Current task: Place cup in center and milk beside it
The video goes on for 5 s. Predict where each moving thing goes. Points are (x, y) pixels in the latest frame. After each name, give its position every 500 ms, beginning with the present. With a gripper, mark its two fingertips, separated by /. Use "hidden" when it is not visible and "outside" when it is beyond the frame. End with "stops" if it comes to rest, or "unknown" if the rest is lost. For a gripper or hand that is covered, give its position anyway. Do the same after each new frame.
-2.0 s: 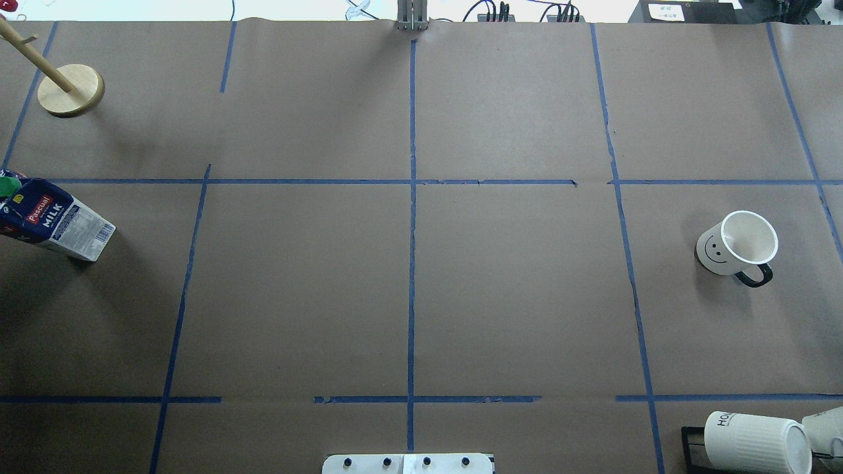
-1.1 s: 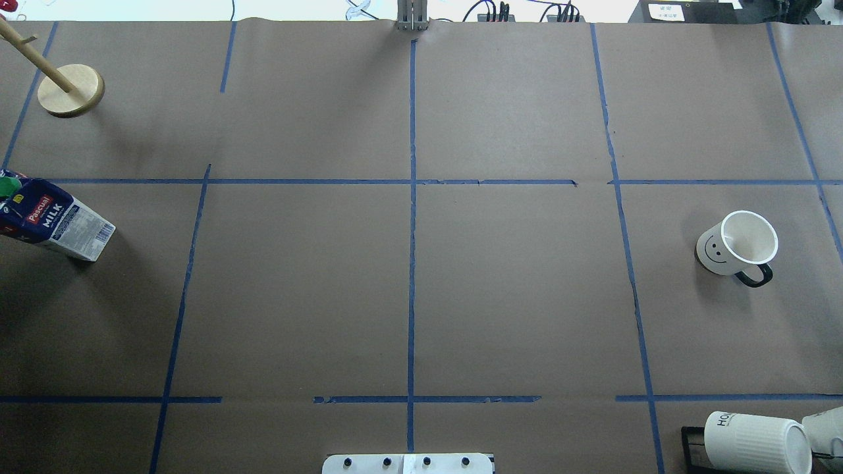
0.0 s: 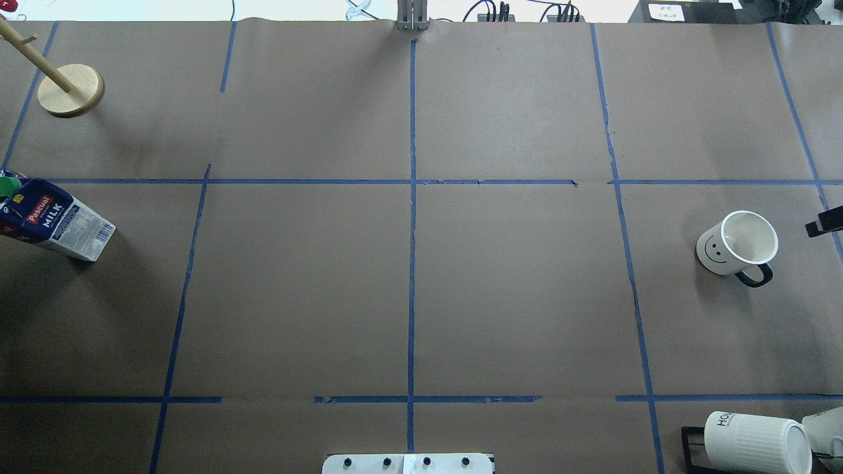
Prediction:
white mug with black handle: (738, 246) (738, 246) (738, 246) (738, 246) (619, 235) (490, 223) (433, 208) stops
robot's left gripper: outside outside outside outside outside outside outside outside outside outside outside/(34, 209)
robot's right gripper: (812, 231)/outside (763, 248)/(812, 248) (745, 244)/(791, 243) (750, 242)/(769, 242) (674, 229)/(677, 228) (504, 226)/(507, 226) (453, 208)/(457, 208) (444, 209)/(462, 212) (473, 178)/(523, 189) (557, 185)/(607, 191) (565, 189)/(615, 194)

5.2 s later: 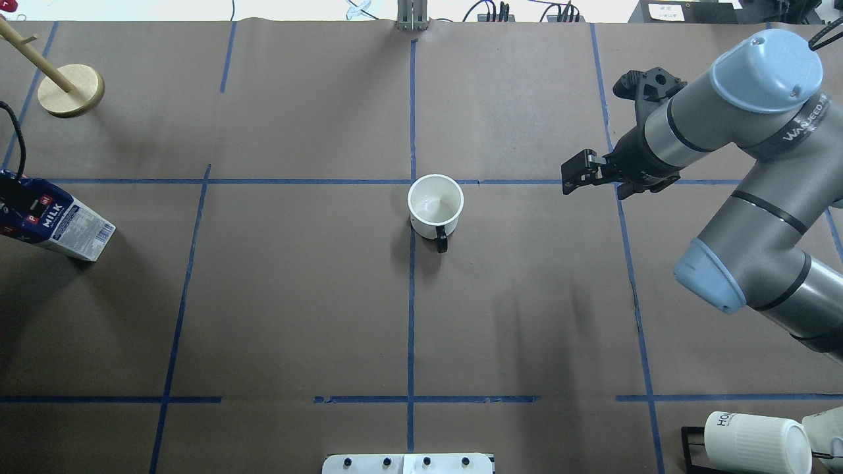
blue and white milk carton: (51, 217) (124, 201) (196, 184) (265, 172) (321, 179) (377, 185) (393, 188) stops
robot's left gripper: outside/(41, 215) (4, 204)/(49, 220) (69, 169)/(92, 173) (275, 158)/(300, 155) (375, 164)/(399, 160) (385, 176)/(409, 172) (374, 176)/(409, 171) (353, 149)/(413, 138) (230, 130)/(292, 130) outside/(52, 146) outside
robot's right gripper: (565, 190)/(615, 194) (565, 194)/(615, 199) (578, 200)/(629, 205) (690, 215)/(743, 213) (719, 218)/(771, 214) (720, 218)/(772, 215) (720, 219)/(772, 217) (718, 217)/(769, 214) (771, 191)/(819, 189) outside outside

